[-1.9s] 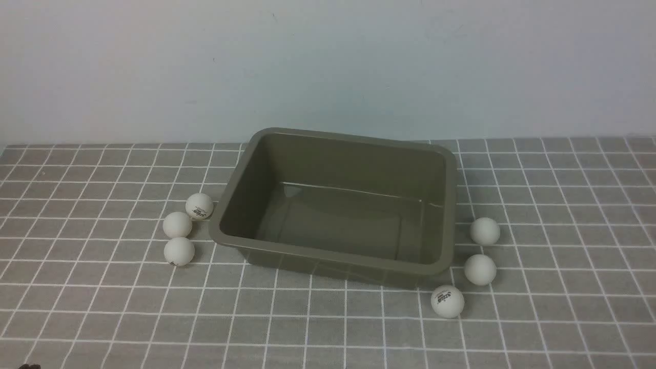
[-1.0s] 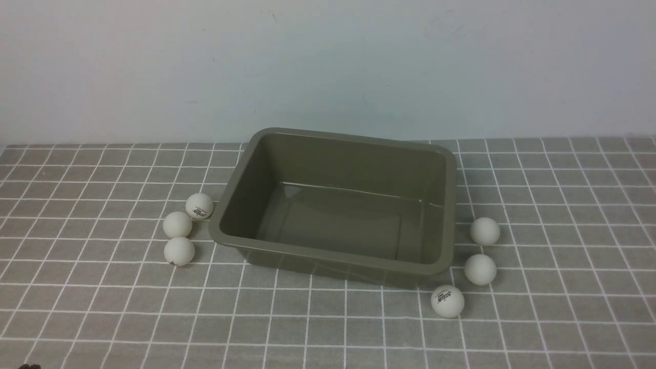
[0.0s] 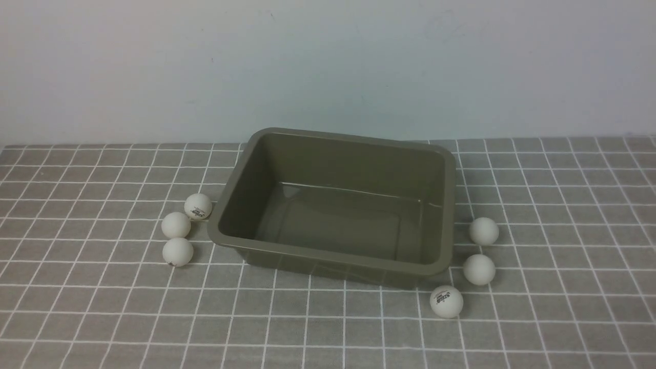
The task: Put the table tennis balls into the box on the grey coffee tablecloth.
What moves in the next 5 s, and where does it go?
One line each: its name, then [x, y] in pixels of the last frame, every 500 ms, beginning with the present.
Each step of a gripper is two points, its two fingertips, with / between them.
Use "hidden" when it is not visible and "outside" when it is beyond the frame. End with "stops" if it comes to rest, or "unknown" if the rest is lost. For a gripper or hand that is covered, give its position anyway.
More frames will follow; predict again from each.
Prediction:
white table tennis ball: [179, 251] [179, 251] [179, 251] [179, 251] [154, 242] [220, 209] [278, 211] [303, 202] [329, 189] [350, 194] [378, 196]
white table tennis ball: [480, 270] [480, 270] [480, 270] [480, 270] [480, 270] [480, 270] [480, 270] [487, 270] [482, 211] [422, 181] [404, 229]
robot's left gripper: outside [65, 297]/[65, 297] [147, 256]/[147, 256] [159, 236]/[188, 236] [166, 256]/[191, 256] [209, 174]/[236, 176] [258, 205]/[292, 212] [214, 119]/[216, 120] [78, 163]/[78, 163] [143, 207]/[164, 208] [157, 221]/[192, 224]
robot's right gripper: outside outside outside outside outside outside [526, 234]/[551, 233] [468, 259]/[508, 260] [503, 236]/[532, 236] [401, 171]/[431, 169] [451, 98]/[498, 88]

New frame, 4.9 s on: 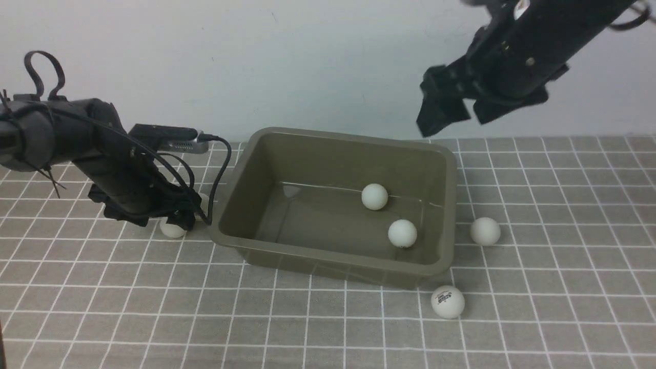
white table tennis ball: [374, 197] [396, 195] [385, 195] [369, 195] [367, 197] [374, 197] [380, 197] [376, 198] stops
white table tennis ball: [173, 224] [147, 200] hidden [327, 234] [365, 225] [373, 224] [377, 223] [368, 227] [366, 230] [370, 226] [375, 222]
white table tennis ball: [199, 206] [199, 206] [199, 206] [199, 206] [199, 206] [201, 207] [196, 187] [193, 116] [284, 169] [315, 232] [344, 248]
white table tennis ball: [402, 233] [413, 213] [412, 219] [404, 232] [406, 233] [407, 224] [408, 217] stops
white table tennis ball: [485, 231] [485, 231] [485, 231] [490, 231] [520, 139] [457, 195] [407, 239] [404, 239] stops
robot's left gripper: [153, 220]/[191, 224] [143, 203]/[168, 207] [264, 158]/[288, 165] [252, 148]/[280, 160] [117, 132]/[117, 132] [170, 196]/[199, 197] [190, 212]/[211, 215] [193, 92]/[218, 95] [270, 152]/[303, 164] [232, 63]/[234, 63] [101, 67]/[101, 67]
robot's right gripper: [427, 126]/[476, 116] [595, 30]/[635, 22] [536, 187]/[569, 190] [474, 232]/[507, 234] [498, 141]/[527, 144] [398, 175]/[445, 171] [531, 123]/[573, 107] [536, 228]/[553, 224] [439, 299]/[485, 295] [445, 319]/[472, 314] [432, 181]/[461, 177]

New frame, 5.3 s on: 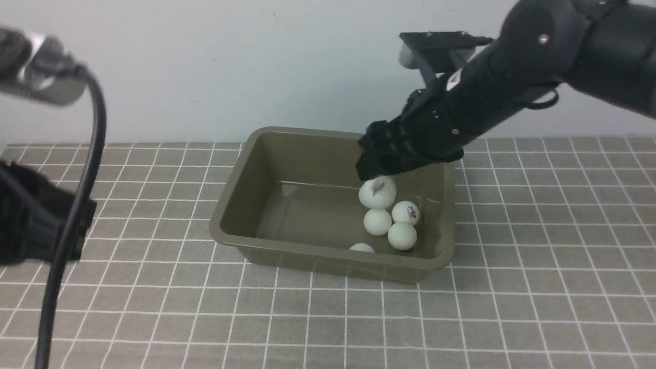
white table tennis ball: [379, 190] [283, 181] [303, 183] [335, 188] [351, 192] [356, 193] stops
robot's left gripper: [85, 205]/[85, 205] [55, 259]/[55, 259] [57, 195]/[57, 195] outside outside [13, 331]/[13, 331] outside stops
robot's right gripper: [365, 169]/[401, 162] [455, 75]/[463, 72] outside outside outside outside outside outside outside outside outside

